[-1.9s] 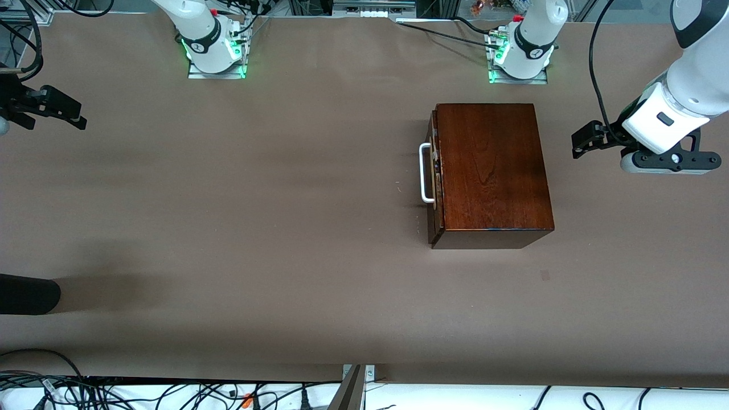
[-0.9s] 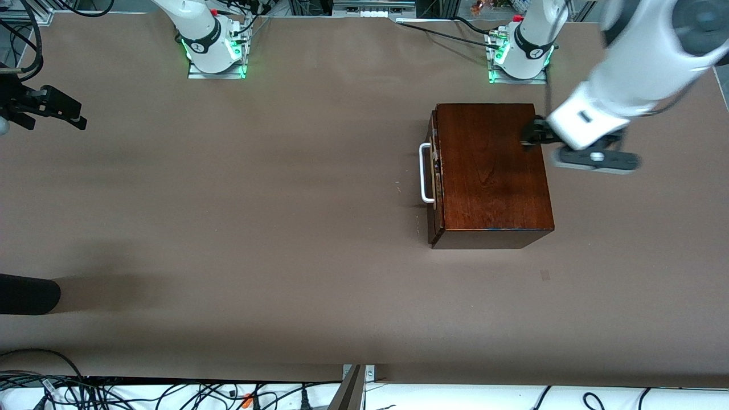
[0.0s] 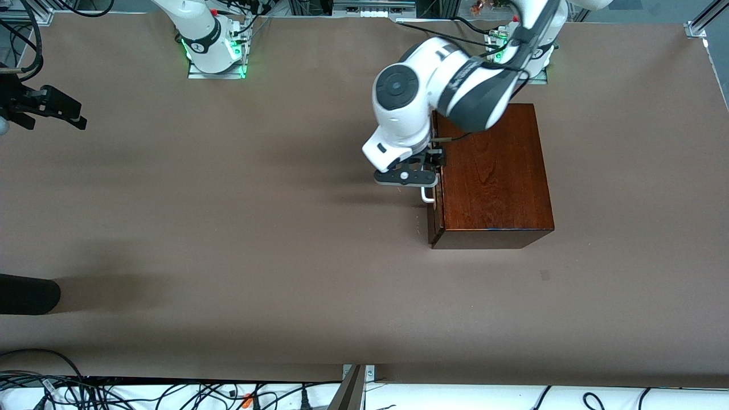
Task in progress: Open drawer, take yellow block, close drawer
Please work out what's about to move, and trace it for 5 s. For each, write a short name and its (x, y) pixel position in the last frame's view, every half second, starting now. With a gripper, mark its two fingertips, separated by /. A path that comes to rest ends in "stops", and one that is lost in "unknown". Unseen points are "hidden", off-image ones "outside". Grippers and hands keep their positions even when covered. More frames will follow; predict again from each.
wooden drawer with white handle: (481, 173) (481, 173) (481, 173) (481, 173) (480, 173) (477, 173) (471, 173) (465, 173) (458, 173) (454, 173) (450, 173)
yellow block: hidden hidden hidden hidden hidden hidden (441, 155) (436, 155) (430, 155) (426, 155) (422, 153)
robot's left gripper: (396, 166)/(431, 167) (394, 174)/(428, 175) (394, 169)/(426, 172) (394, 171)/(426, 174) (393, 174)/(424, 176) (389, 174)/(420, 175) (384, 175)/(415, 176) (377, 174)/(408, 176) (368, 173)/(399, 175) (364, 173)/(395, 175) (359, 170)/(391, 172)

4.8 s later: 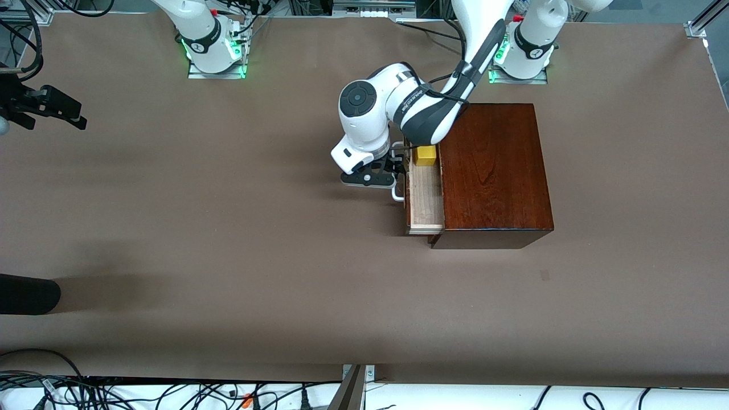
robot's left gripper: (363, 173)/(394, 175) (355, 159)/(388, 161) (383, 142)/(421, 143) (476, 138)/(522, 140) (574, 143)/(624, 145) (588, 154)/(635, 155) (594, 131)/(642, 135) stops
robot's right gripper: (35, 125)/(83, 125) (35, 125)/(83, 125) (35, 125)/(83, 125) (40, 126)/(88, 125) (119, 111)/(165, 117) (238, 86)/(271, 109) (330, 88)/(346, 118) (382, 102)/(389, 135) (415, 124)/(417, 154) (420, 136)/(421, 165) (417, 142)/(418, 170)

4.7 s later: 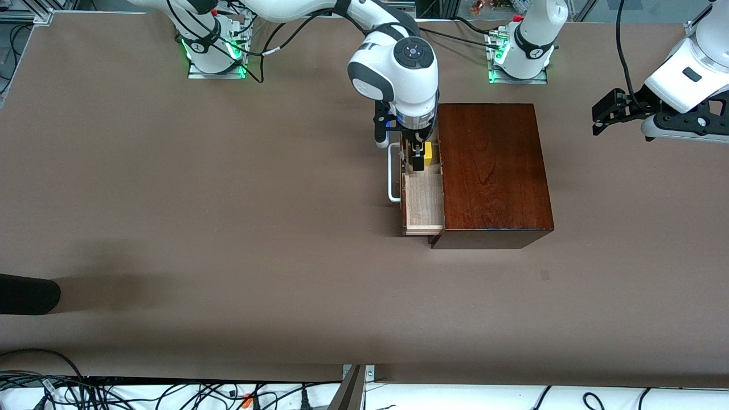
yellow block: (421, 153) (421, 153) (421, 152) (417, 142) (381, 130) (283, 140) (193, 153) (162, 166) (149, 171) (156, 170) (161, 173)
robot's left gripper: (596, 131)/(645, 136) (596, 131)/(645, 136) (596, 131)/(644, 135) (596, 131)/(644, 135) (596, 131)/(644, 135) (577, 123)/(624, 130) (484, 114)/(516, 139) (405, 116)/(420, 151) (374, 138)/(370, 171) (378, 144)/(370, 175) (384, 151)/(379, 180)
robot's right gripper: (418, 140)/(419, 168) (418, 143)/(419, 171) (419, 150)/(420, 166) (418, 138)/(418, 155) (377, 114)/(381, 134) (269, 136)/(282, 156) (151, 150)/(171, 163) (127, 174)/(147, 180) (142, 172)/(159, 175) (148, 173)/(165, 173) (153, 176)/(169, 176)

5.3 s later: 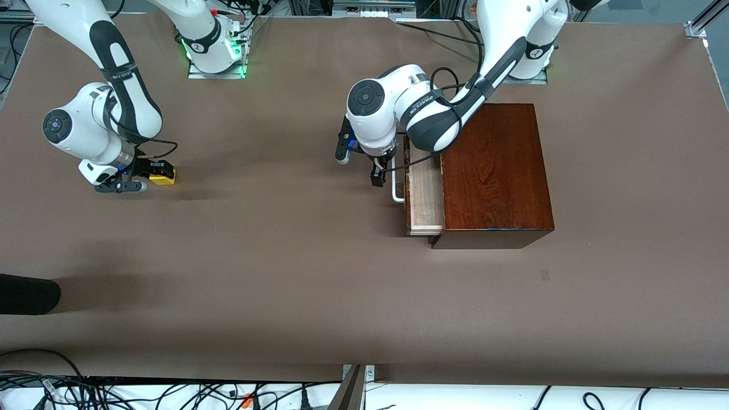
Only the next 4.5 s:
wooden drawer with white handle: (452, 173) (468, 173) (480, 173) stops
robot's left gripper: (389, 152)/(383, 181) (405, 152)/(400, 182) (415, 156)/(413, 187) (418, 157)/(416, 188) (411, 152)/(417, 183) (436, 133)/(461, 163) (529, 155)/(571, 178) (590, 153)/(637, 157) (584, 148)/(630, 149) (583, 148)/(629, 150)
robot's right gripper: (151, 177)/(170, 176) (139, 185)/(167, 185) (124, 193)/(154, 193) (98, 182)/(131, 182) (73, 152)/(114, 152) (49, 129)/(95, 130) (42, 131)/(89, 132) stops

